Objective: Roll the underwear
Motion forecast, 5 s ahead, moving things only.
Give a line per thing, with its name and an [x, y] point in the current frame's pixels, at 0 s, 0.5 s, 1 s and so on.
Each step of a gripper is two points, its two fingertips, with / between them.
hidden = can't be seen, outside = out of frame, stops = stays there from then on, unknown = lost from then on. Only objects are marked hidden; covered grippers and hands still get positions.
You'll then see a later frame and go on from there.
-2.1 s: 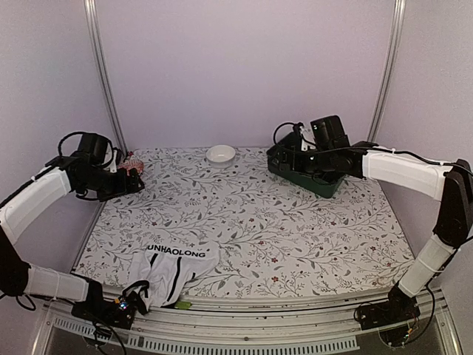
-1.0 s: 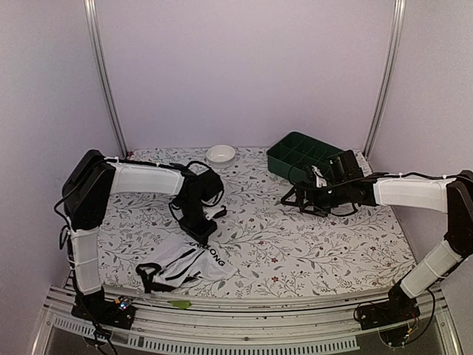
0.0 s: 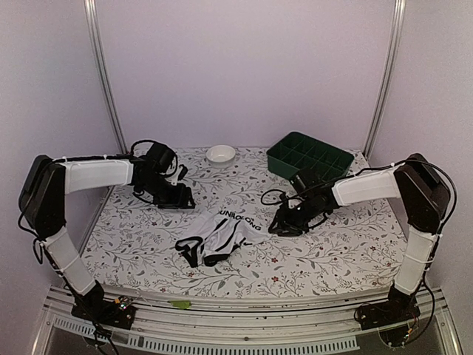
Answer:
white underwear with black trim: [221, 236] [221, 236] [222, 235] [225, 229] [229, 221] [232, 213] [238, 222] [241, 226] [239, 232] [238, 242] [239, 248]
robot's left gripper: [179, 207]/[194, 207] [186, 212]/[198, 213] [197, 213]/[205, 215] [203, 205]/[203, 205] [192, 138]/[192, 138] [183, 172]/[183, 172] [190, 173]/[203, 173] [182, 210]/[196, 212] [183, 212]/[197, 213] [182, 211]/[196, 212] [203, 211]/[211, 213]
robot's right gripper: [269, 231]/[278, 234] [270, 232]/[271, 232] [273, 230]/[273, 230] [283, 210]/[283, 210] [296, 147]/[296, 147] [293, 183]/[293, 183] [303, 205]/[321, 210] [278, 208]/[287, 209] [269, 239]/[273, 239] [242, 276]/[246, 275] [260, 237]/[264, 237]

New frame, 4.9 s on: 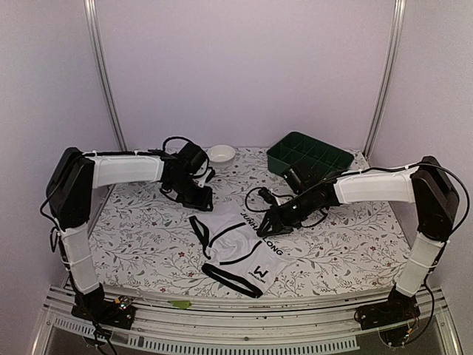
white underwear with black trim: [239, 248] [240, 243] [240, 237] [239, 237] [238, 239] [238, 241] [239, 242] [236, 242] [235, 246] stops
robot's left gripper: [203, 208]/[211, 210] [211, 212]/[217, 214] [239, 183]/[251, 188] [207, 210]/[219, 216] [201, 251]/[212, 258] [208, 264]/[218, 269] [215, 269]/[223, 271] [210, 271]/[210, 271] [200, 261]/[212, 267] [201, 188]/[210, 192] [211, 183]/[218, 186]
robot's right gripper: [257, 236]/[262, 236] [278, 235]/[283, 235] [280, 236]/[285, 236] [263, 255]/[268, 254] [250, 276]/[255, 274] [259, 276]/[265, 274] [261, 280]/[267, 278] [262, 279]/[268, 278] [260, 257]/[270, 255] [268, 203]/[277, 204] [263, 202]/[270, 200]

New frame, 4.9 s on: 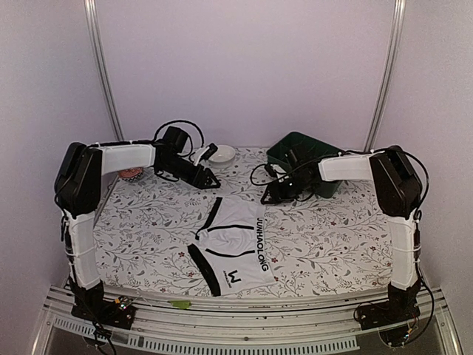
white underwear with black trim: [235, 246] [235, 246] [235, 246] [235, 246] [236, 246] [236, 243] [236, 227] [235, 231] [235, 236] [236, 241] [236, 243]
robot's left gripper: [211, 182]/[218, 185] [211, 189]/[216, 191] [214, 190]/[220, 192] [217, 196]/[220, 196] [219, 197]/[224, 197] [221, 197]/[221, 197] [220, 176]/[220, 176] [214, 183]/[214, 183] [217, 215]/[217, 215] [217, 241]/[217, 241] [217, 255]/[217, 255]
robot's right gripper: [263, 201]/[270, 201] [260, 204]/[266, 202] [263, 206]/[263, 206] [264, 205]/[264, 205] [266, 204]/[266, 204] [266, 203]/[266, 203] [267, 186]/[267, 186] [268, 189]/[268, 189] [268, 216]/[268, 216] [273, 233]/[273, 233] [273, 241]/[273, 241]

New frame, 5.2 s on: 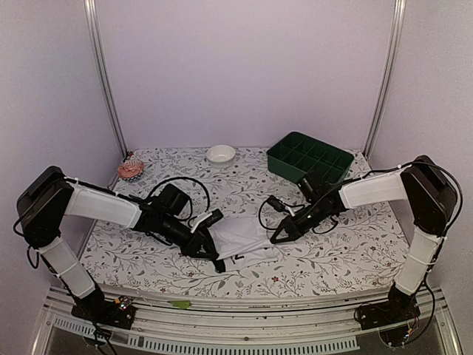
robot's left gripper: [217, 256]/[217, 256] [219, 261]/[219, 261] [215, 261]/[219, 267] [222, 223]/[227, 227] [215, 230]/[221, 231] [207, 225]/[218, 227] [217, 218]/[225, 217] [215, 225]/[224, 223] [199, 196]/[212, 199] [175, 189]/[193, 191] [188, 215]/[201, 225]
robot's right gripper: [272, 241]/[272, 241] [275, 247]/[275, 247] [276, 244]/[281, 242] [254, 211]/[259, 212] [254, 231]/[257, 232] [253, 224]/[262, 227] [239, 209]/[246, 216] [243, 221]/[250, 230] [240, 213]/[245, 222] [211, 254]/[220, 262] [219, 246]/[225, 255]

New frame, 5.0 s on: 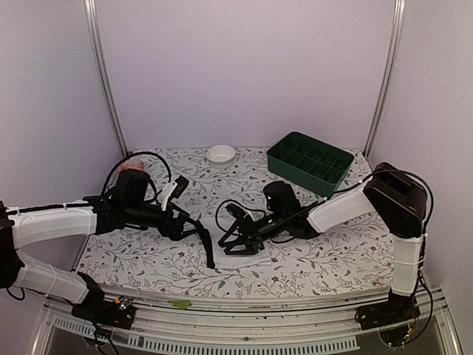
robot's left gripper: [190, 217]/[202, 228] [211, 242]/[213, 253] [216, 269]/[215, 276] [217, 258]/[216, 268] [216, 254]/[214, 268] [223, 253]/[223, 253] [204, 268]/[204, 268] [206, 254]/[206, 268] [193, 227]/[199, 239] [174, 217]/[184, 223] [174, 216]/[183, 220]
robot's right gripper: [221, 244]/[227, 252] [248, 256]/[251, 257] [254, 258]/[254, 259] [255, 259]/[255, 259] [255, 259]/[255, 259] [255, 259]/[255, 259] [253, 260]/[254, 260] [252, 245]/[257, 245] [225, 256]/[230, 252] [187, 272]/[192, 266] [196, 272]/[201, 265]

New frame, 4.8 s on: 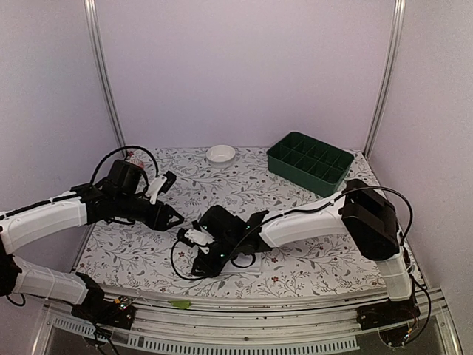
robot's left gripper: [173, 215]/[183, 220] [176, 220]/[185, 222] [175, 241]/[182, 240] [190, 254]/[195, 254] [192, 255]/[196, 254] [186, 249]/[191, 247] [185, 249]/[190, 247] [187, 251]/[191, 249] [202, 252]/[206, 250] [216, 252]/[219, 251] [213, 256]/[217, 255]
robot's right gripper: [193, 273]/[198, 266] [201, 267]/[201, 266] [211, 248]/[211, 248] [225, 239]/[226, 239] [221, 252]/[229, 246] [211, 253]/[230, 237] [205, 263]/[225, 245] [222, 253]/[234, 244] [226, 250]/[236, 244] stops

